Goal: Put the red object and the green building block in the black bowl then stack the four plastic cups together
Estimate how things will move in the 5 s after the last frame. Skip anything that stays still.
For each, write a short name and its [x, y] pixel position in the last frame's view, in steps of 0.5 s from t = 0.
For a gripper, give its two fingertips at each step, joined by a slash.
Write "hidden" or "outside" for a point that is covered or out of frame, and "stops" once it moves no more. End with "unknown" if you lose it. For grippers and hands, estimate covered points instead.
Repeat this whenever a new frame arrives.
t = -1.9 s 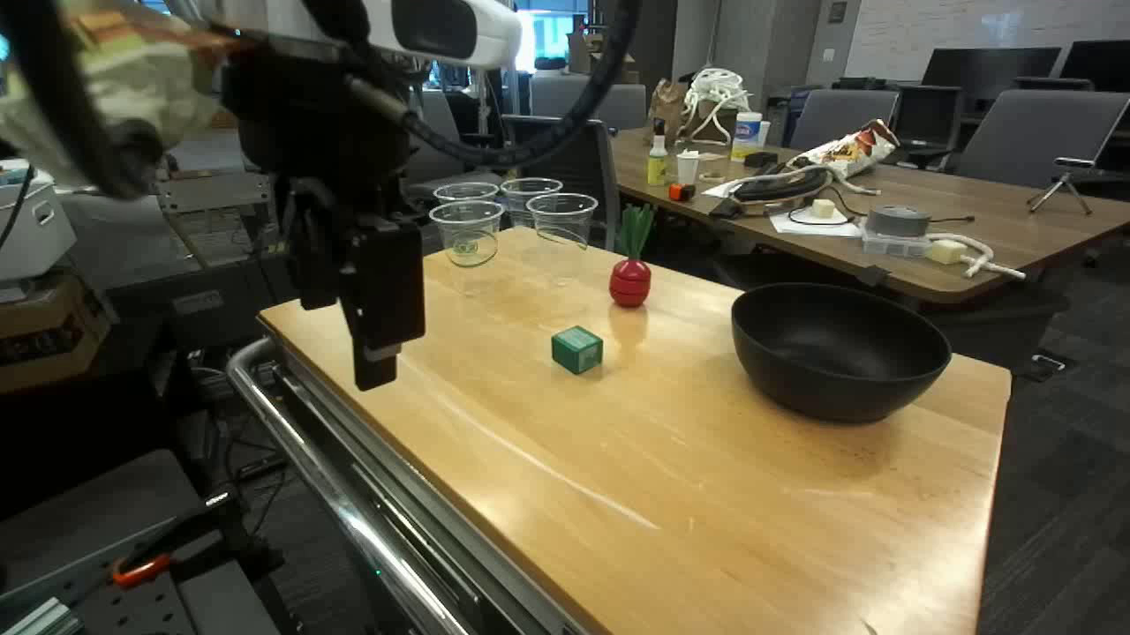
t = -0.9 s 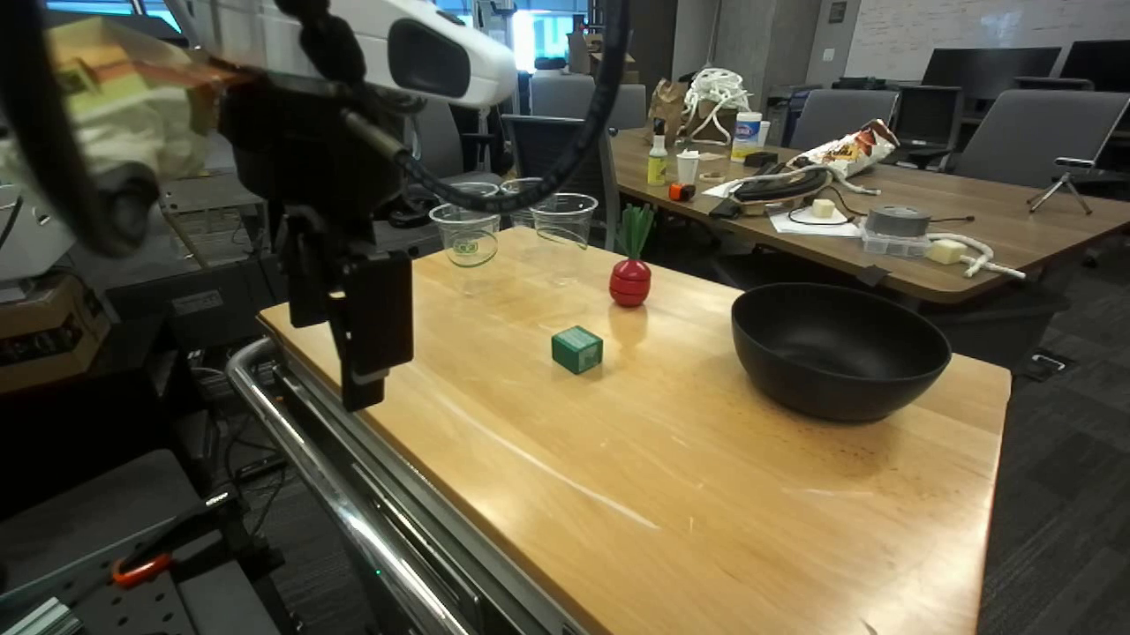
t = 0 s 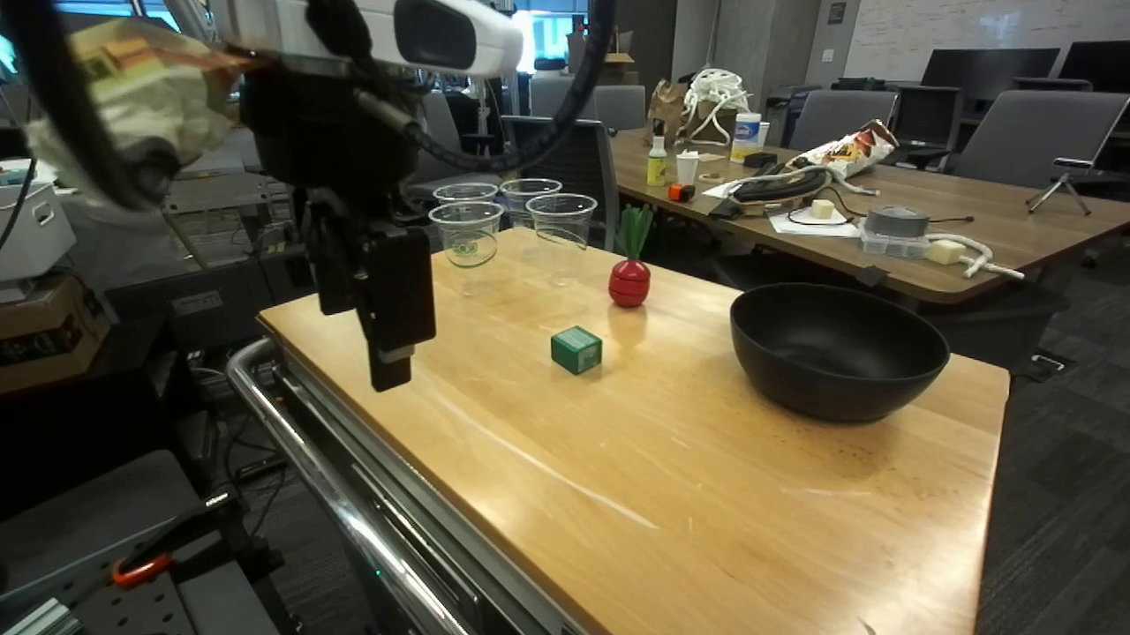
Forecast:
red toy radish with green leaves: [630, 268] [630, 268] [630, 268] [630, 268] [630, 268] [630, 268] [630, 268] [634, 265] [684, 223] [746, 213] [769, 275]
gripper: [387, 380]/[338, 312] [485, 202]/[424, 187] [523, 178]/[457, 177] [533, 163]/[465, 163] [620, 157]/[553, 157] [657, 205]/[596, 198] [668, 236]/[627, 225] [637, 241]/[631, 237] [675, 202]/[672, 202] [747, 152]/[744, 151] [759, 246]/[758, 244]

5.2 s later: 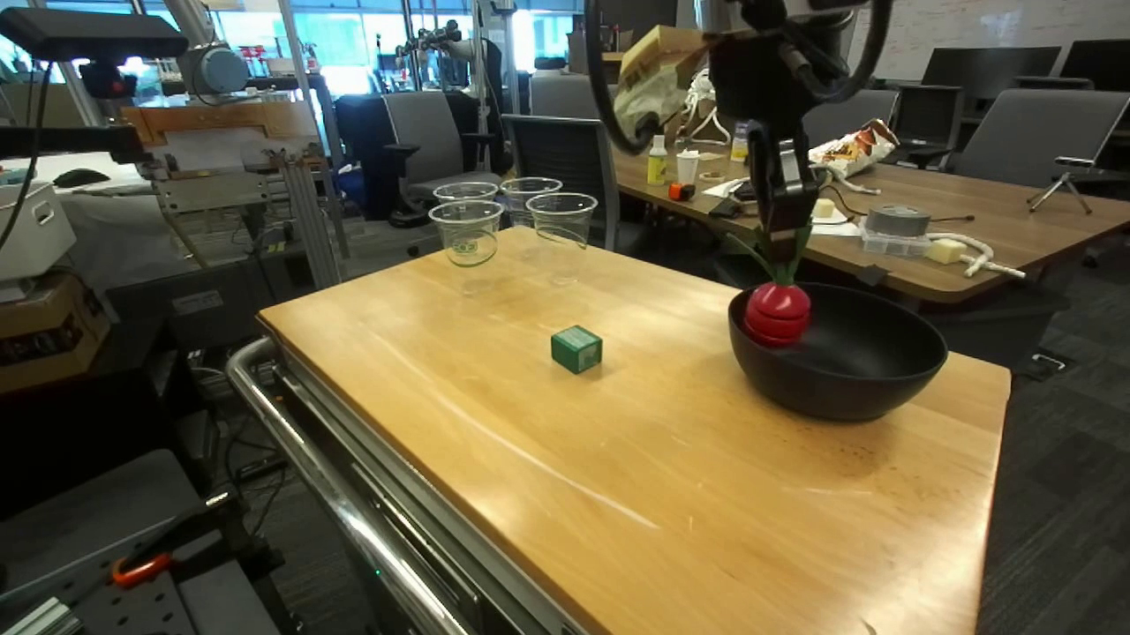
red toy radish with green leaves: [777, 302] [833, 325] [806, 328] stops
green building block: [577, 349] [577, 349] [577, 349] [577, 349] [577, 349] [577, 349] [577, 349] [577, 349] [575, 347] [623, 263] [718, 209]
gripper: [779, 259]/[779, 257] [786, 289]/[782, 265] [675, 218]/[646, 177] [565, 215]/[536, 179] [490, 262]/[452, 221] [501, 253]/[465, 215] [593, 310]/[541, 279] [613, 358]/[561, 325] [593, 366]/[560, 342] [615, 299]/[590, 282] [788, 177]/[752, 159]

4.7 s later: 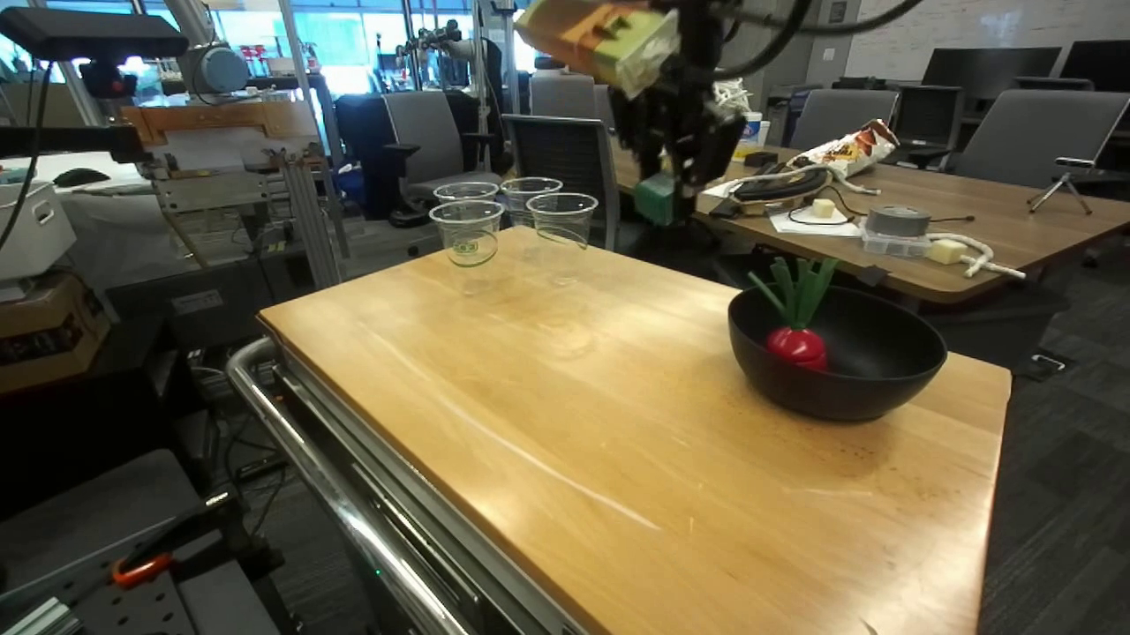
red toy radish with green leaves: [798, 326] [798, 326] [813, 329] [845, 337] stops
green building block: [662, 199] [767, 218] [789, 263] [778, 330] [778, 349] stops
gripper: [683, 215]/[653, 198] [811, 222]/[780, 199] [807, 292]/[787, 266] [781, 301]/[754, 260] [614, 208]/[579, 169] [596, 203]/[558, 168] [649, 121]/[587, 122] [649, 156]/[589, 153] [636, 200]/[576, 192] [613, 216]/[555, 207] [592, 238]/[571, 233]

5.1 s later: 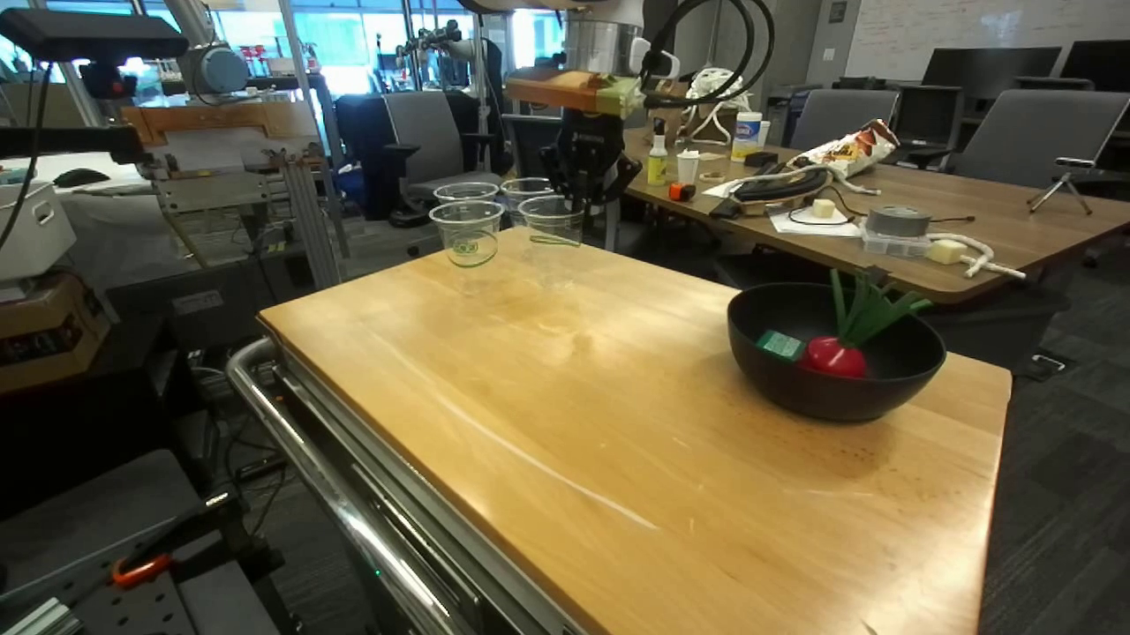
clear plastic cup: [553, 236] [551, 187] [523, 111] [466, 101] [459, 157] [452, 184] [474, 243] stops
gripper: [587, 232]/[576, 229] [579, 171]/[575, 171] [553, 80]/[549, 80] [497, 71]/[492, 70] [490, 134]/[486, 133] [478, 159]/[473, 157] [501, 145]/[463, 129] [497, 91]/[427, 55] stops

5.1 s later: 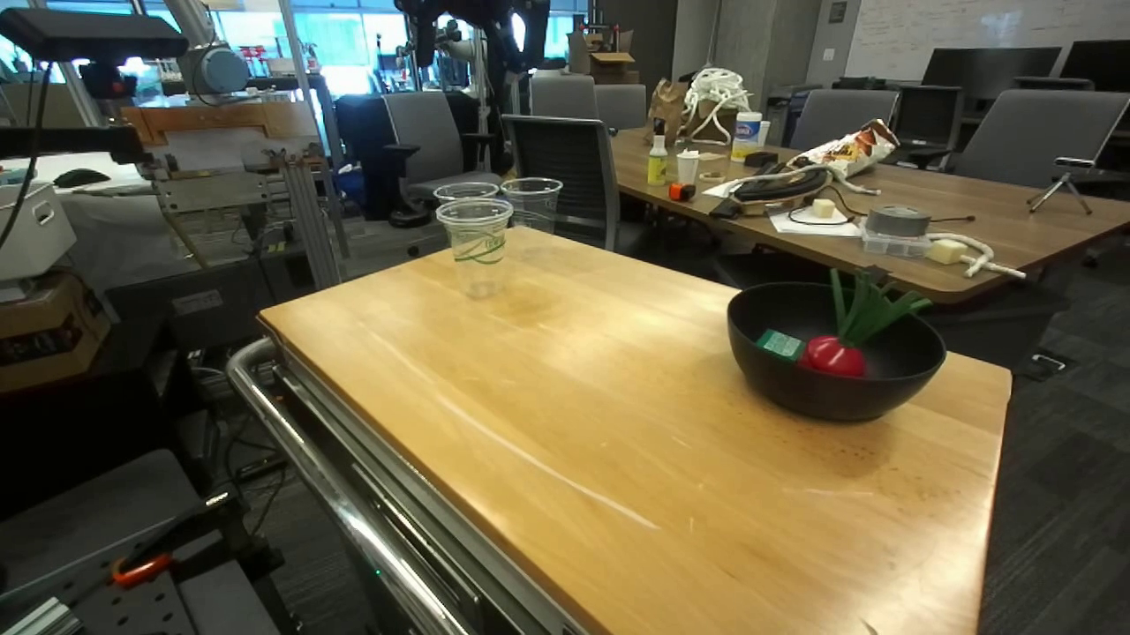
clear plastic cup: [531, 213] [531, 213] [531, 213] [531, 213] [531, 213] [531, 213] [531, 213] [532, 207] [561, 134] [506, 112] [427, 131]
gripper: [497, 102]/[427, 67] [597, 93]/[520, 85] [638, 95]/[564, 91] [601, 120]/[532, 118] [581, 162]/[522, 158] [600, 188]/[543, 185] [582, 201]/[544, 198] [554, 195]/[550, 194] [584, 108]/[580, 107] [518, 32]/[512, 30] [465, 101]/[459, 99]

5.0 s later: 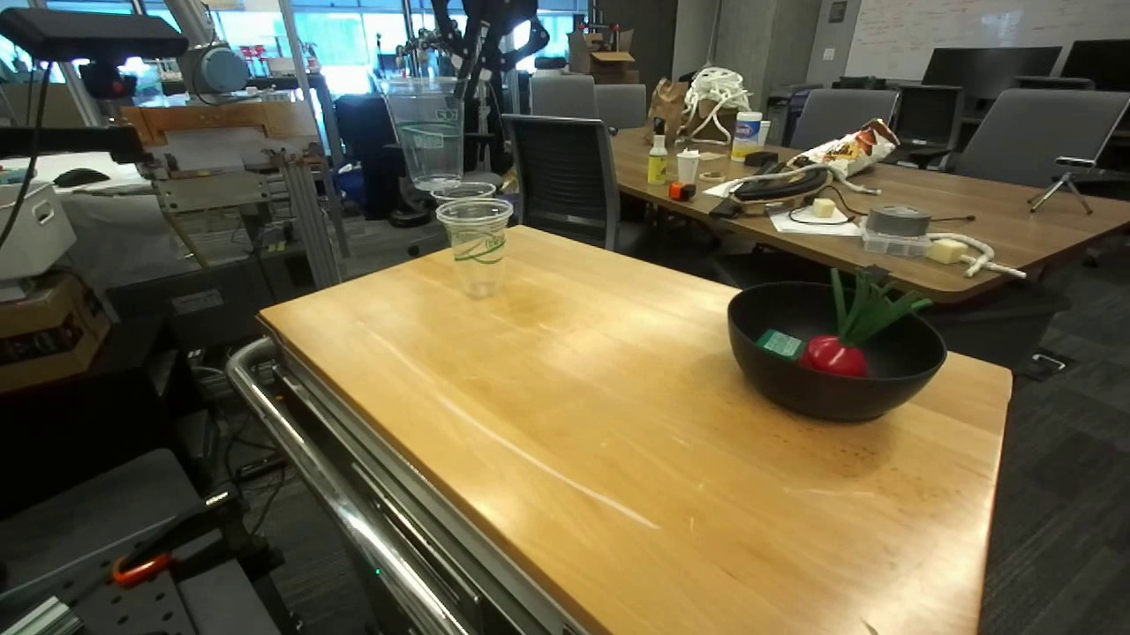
clear plastic cup: [427, 131] [433, 154] [447, 159] [460, 196] [473, 233] stops
clear plastic cup: [468, 220] [468, 220] [468, 220] [468, 220] [468, 220] [468, 220] [468, 220] [468, 220] [468, 220] [466, 203] [464, 180]
gripper: [465, 101]/[459, 99] [465, 133]/[461, 131] [478, 131]/[473, 129] [508, 147]/[503, 146] [536, 148]/[493, 134] [566, 104]/[500, 99] [569, 113]/[504, 108] [541, 181]/[481, 175] [525, 219]/[483, 215] [496, 208]/[489, 207] [484, 117]/[480, 117]

